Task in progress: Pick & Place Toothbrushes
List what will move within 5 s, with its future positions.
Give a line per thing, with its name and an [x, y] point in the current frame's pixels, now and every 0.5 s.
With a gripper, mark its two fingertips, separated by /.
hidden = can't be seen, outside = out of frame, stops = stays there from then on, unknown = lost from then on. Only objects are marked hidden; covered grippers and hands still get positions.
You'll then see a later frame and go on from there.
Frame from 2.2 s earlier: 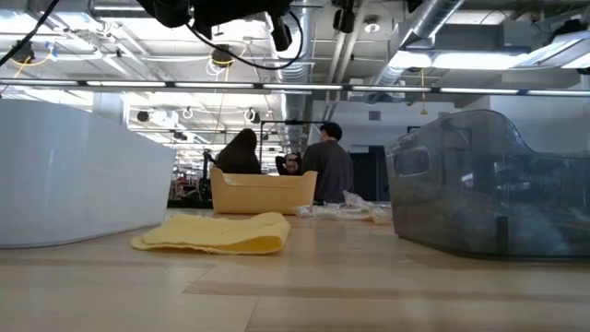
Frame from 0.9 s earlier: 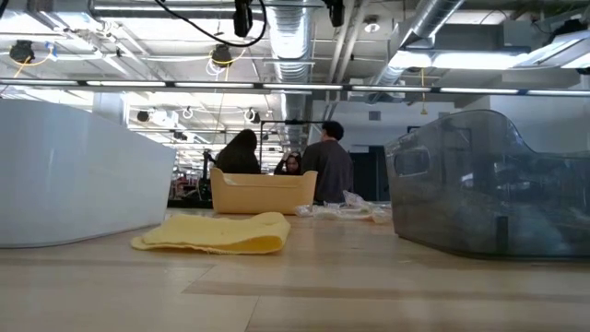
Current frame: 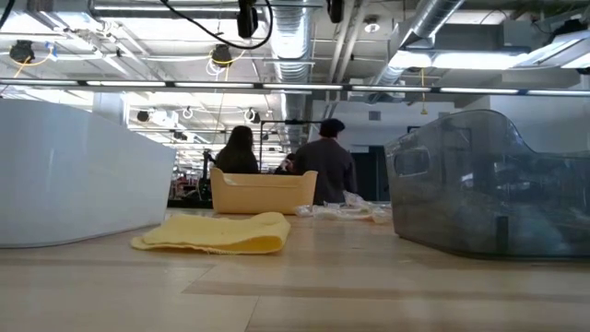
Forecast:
white wrapped toothbrush: hidden hidden hidden hidden hidden hidden hidden [267, 112] [268, 136] [266, 153] [264, 168]
robot's left gripper: outside outside outside outside outside [289, 2]/outside [260, 28]/[264, 1] [225, 45]/[230, 26] [187, 28]/[191, 8] stops
robot's right gripper: outside outside outside outside outside outside [290, 6]/[290, 6] [257, 69]/[257, 70] [265, 137]/[265, 137] [266, 155]/[266, 155] [276, 181]/[276, 181]

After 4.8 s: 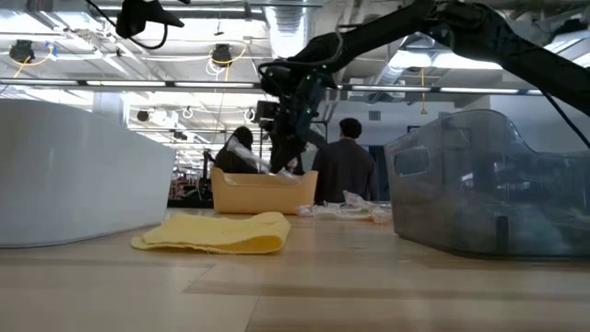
white wrapped toothbrush: [264, 162] [264, 180] hidden hidden hidden hidden hidden hidden hidden hidden hidden
robot's left gripper: [185, 27]/[191, 7] [188, 32]/[194, 12] [189, 33]/[195, 13] [193, 27]/[199, 7] [213, 21]/[218, 1] [265, 29]/[271, 8] [321, 2]/outside outside outside [327, 33]/[334, 15] [315, 53]/[321, 37]
robot's right gripper: [272, 172]/[272, 172] [276, 185]/[273, 183] [273, 181]/[270, 179] [259, 134]/[261, 132] [280, 84]/[284, 85] [330, 44]/[333, 49] outside outside outside/[424, 2] [410, 88]/[414, 92] [401, 157]/[409, 161]

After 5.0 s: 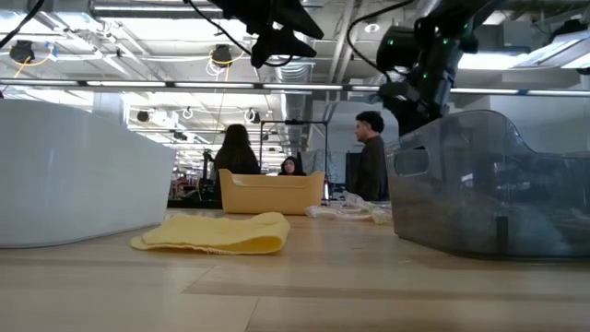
robot's right gripper: [401, 157]/[409, 161] [444, 171]/[446, 175] [407, 163]/[424, 169] [440, 207]/[446, 207] [458, 219]/[458, 219] [437, 219]/[437, 219] [397, 189]/[397, 189] [384, 206]/[384, 206] [384, 206]/[384, 206] [383, 206]/[383, 206] [389, 208]/[389, 208]

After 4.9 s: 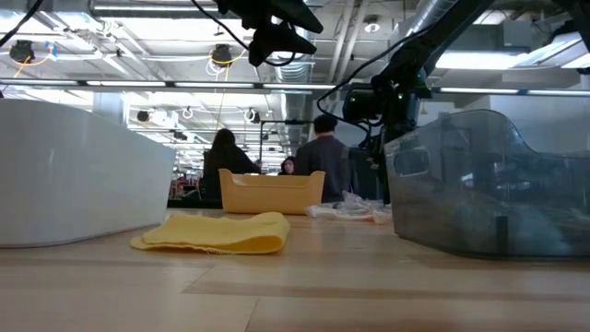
robot's left gripper: [315, 49]/[320, 31] [316, 49]/[321, 30] [316, 43]/[321, 23] [317, 42]/[322, 22] [318, 42]/[323, 22] [318, 41]/[322, 21] [317, 44]/[321, 24] [310, 41]/[314, 23] [308, 45]/[312, 28] [299, 37]/[303, 20] outside
robot's right gripper: [386, 207]/[386, 207] [401, 210]/[401, 210] [433, 186]/[433, 186] [468, 214]/[468, 214] [468, 222]/[468, 222] [430, 214]/[430, 214] [411, 201]/[420, 203] [408, 214]/[434, 219] [418, 219]/[433, 221] [433, 206]/[434, 206] [393, 148]/[393, 148]

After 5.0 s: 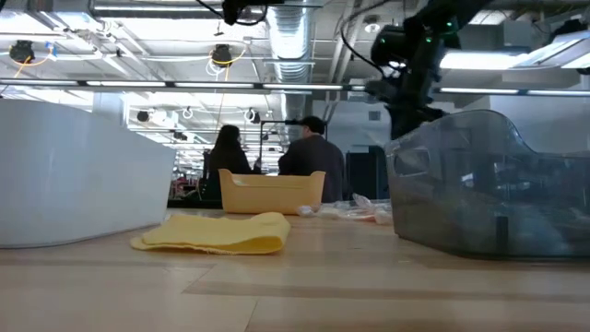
green wrapped toothbrush: [407, 162] [324, 131] [287, 160] [280, 165] [273, 171] [271, 174] [271, 176] hidden hidden hidden hidden
robot's right gripper: [393, 148]/[393, 148] [313, 116]/[313, 116] [282, 152]/[282, 152] [287, 176]/[287, 176] [285, 174]/[285, 174] [281, 171]/[281, 171] [282, 184]/[282, 183] [287, 182]/[286, 176] [283, 120]/[285, 116] [331, 105]/[333, 106] [397, 112]/[394, 117]

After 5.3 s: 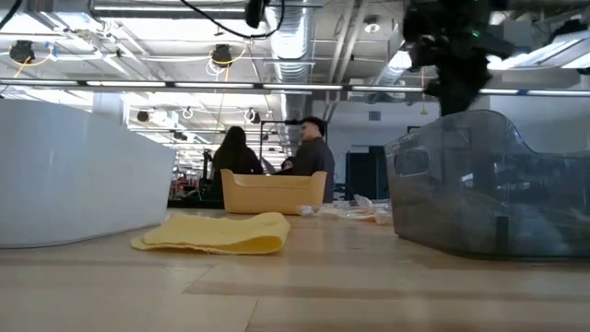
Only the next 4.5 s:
robot's right gripper: [451, 122]/[444, 126] [528, 179]/[511, 181] [523, 198]/[523, 198] [510, 209]/[510, 208] [513, 212]/[513, 212] [515, 212]/[515, 212] [517, 224]/[517, 224] [486, 217]/[486, 217] [466, 188]/[466, 188] [501, 208]/[501, 208]

